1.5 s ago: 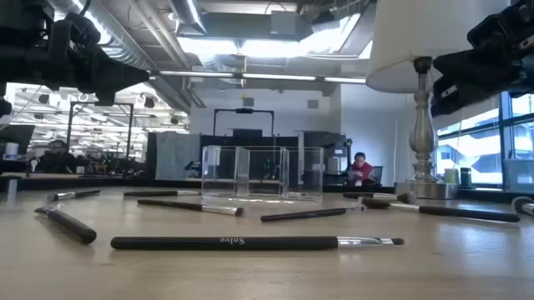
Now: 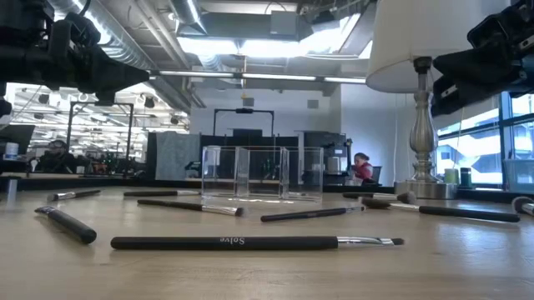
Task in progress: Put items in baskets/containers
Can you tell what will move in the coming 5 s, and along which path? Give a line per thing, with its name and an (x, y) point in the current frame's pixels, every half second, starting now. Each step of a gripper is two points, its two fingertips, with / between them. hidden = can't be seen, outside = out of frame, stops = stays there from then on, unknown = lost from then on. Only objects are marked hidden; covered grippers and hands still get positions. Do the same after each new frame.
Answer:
robot's left gripper: (149, 77)/(149, 77) (149, 77)/(149, 77) (149, 77)/(149, 77) (149, 78)/(149, 77) (149, 77)/(149, 77) (149, 77)/(149, 76) (151, 61)/(151, 61) (161, 114)/(161, 114) (184, 156)/(188, 156) (196, 184)/(201, 184) (190, 203)/(193, 203)
robot's right gripper: (436, 65)/(434, 67) (436, 65)/(434, 67) (436, 65)/(434, 67) (432, 55)/(431, 57) (410, 82)/(409, 83) (408, 107)/(408, 108) (402, 145)/(402, 147) (390, 149)/(391, 150) (392, 165)/(394, 167) (392, 167)/(397, 173) (393, 168)/(397, 173)

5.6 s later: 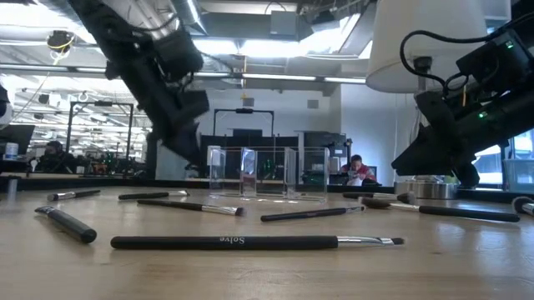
black makeup brush with silver ferrule: (154, 195) (153, 195) (150, 195) (147, 196) (147, 196) (147, 188) (180, 153) (235, 115) (237, 162) (237, 166) (237, 166)
robot's left gripper: (202, 163)/(202, 163) (196, 177)/(200, 177) (188, 204)/(190, 204) (198, 166)/(199, 166) (176, 190)/(182, 190) (173, 198)/(174, 198) (233, 78)/(233, 78) (255, 81)/(256, 81) (254, 106)/(258, 105) (285, 136)/(287, 136) (312, 173)/(313, 174)
robot's right gripper: (393, 168)/(397, 173) (393, 168)/(397, 174) (393, 168)/(397, 174) (393, 169)/(398, 175) (393, 169)/(398, 175) (393, 169)/(398, 175) (393, 169)/(398, 175) (393, 168)/(397, 174) (389, 162)/(393, 168) (373, 136)/(376, 142) (389, 167)/(392, 172)

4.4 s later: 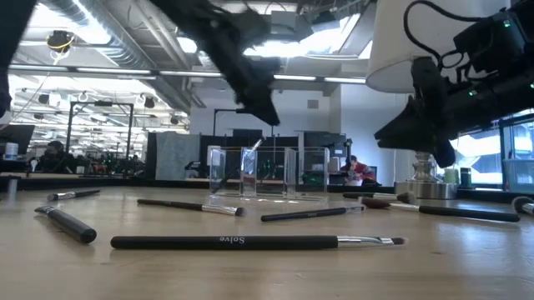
robot's left gripper: (278, 128)/(282, 128) (312, 172)/(313, 173) (310, 172)/(311, 173) (310, 178)/(311, 179) (305, 182)/(306, 184) (288, 190)/(289, 191) (312, 167)/(315, 169) (297, 192)/(301, 197) (300, 175)/(300, 179) (295, 195)/(294, 199) (289, 196)/(289, 197)
robot's right gripper: (374, 137)/(377, 144) (387, 164)/(391, 169) (390, 168)/(394, 173) (390, 167)/(393, 173) (389, 166)/(392, 171) (389, 166)/(392, 172) (389, 165)/(392, 171) (390, 167)/(393, 173) stops

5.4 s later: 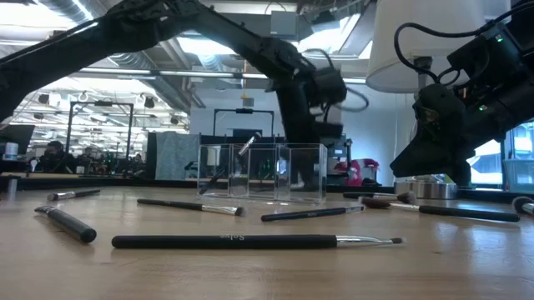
slim black makeup brush: (281, 190) (287, 140) (266, 100) (231, 123) (243, 121) (240, 130) (226, 153) (227, 164) stops
robot's left gripper: (311, 182)/(311, 182) (313, 120)/(313, 120) (296, 70)/(296, 70) (259, 96)/(259, 96) (264, 107)/(264, 106) (267, 96)/(267, 95) (250, 112)/(251, 111) (238, 79)/(232, 68) (205, 175)/(191, 171) (62, 178)/(32, 171) (68, 192)/(40, 193)
robot's right gripper: (392, 169)/(395, 175) (393, 170)/(396, 176) (399, 175)/(402, 180) (397, 172)/(400, 178) (396, 172)/(399, 177) (396, 172)/(399, 177) (396, 172)/(399, 177) (395, 171)/(399, 177) (388, 160)/(392, 166) stops

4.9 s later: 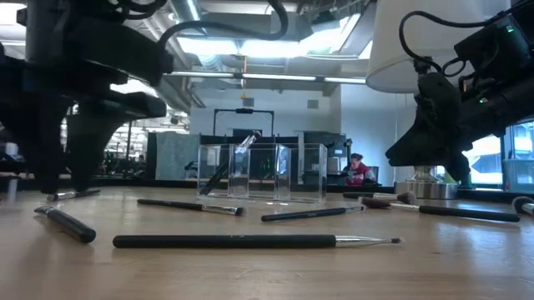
black flat-tipped makeup brush: (67, 224) (67, 224) (68, 226) (69, 227) (75, 226) (45, 230) (45, 229) (46, 226) (72, 219) (94, 215) (89, 215)
robot's left gripper: (75, 191)/(47, 193) (39, 211)/(15, 213) (38, 214)/(31, 215) (39, 214)/(28, 215) (77, 207)/(37, 213) (93, 198)/(53, 203) (119, 206)/(95, 210) (89, 225)/(89, 225) (131, 158)/(131, 158) (91, 148)/(85, 148) (42, 192)/outside

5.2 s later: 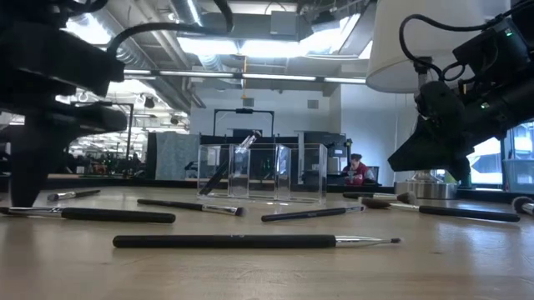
black flat-tipped makeup brush: (87, 214) (146, 172) (205, 130) (247, 101) (265, 93) (268, 122) (277, 123) (272, 109) (264, 92) (241, 88) (230, 148)
robot's left gripper: (14, 220)/outside (73, 199)/(71, 199) (186, 112)/(186, 112) (210, 98)/(210, 98) (239, 82)/(239, 82) (242, 86)/(242, 86) (247, 86)/(247, 87) (254, 83)/(253, 84) (240, 57)/(238, 63) (188, 88)/(188, 91) (178, 112)/(179, 116)
robot's right gripper: (390, 163)/(392, 169) (388, 160)/(391, 166) (364, 83)/(363, 98) (318, 58)/(315, 88) (257, 43)/(256, 78) (256, 72)/(257, 99) (256, 83)/(258, 104) (247, 86)/(248, 95) (245, 72)/(245, 73) (239, 32)/(240, 33) (230, 90)/(235, 95)

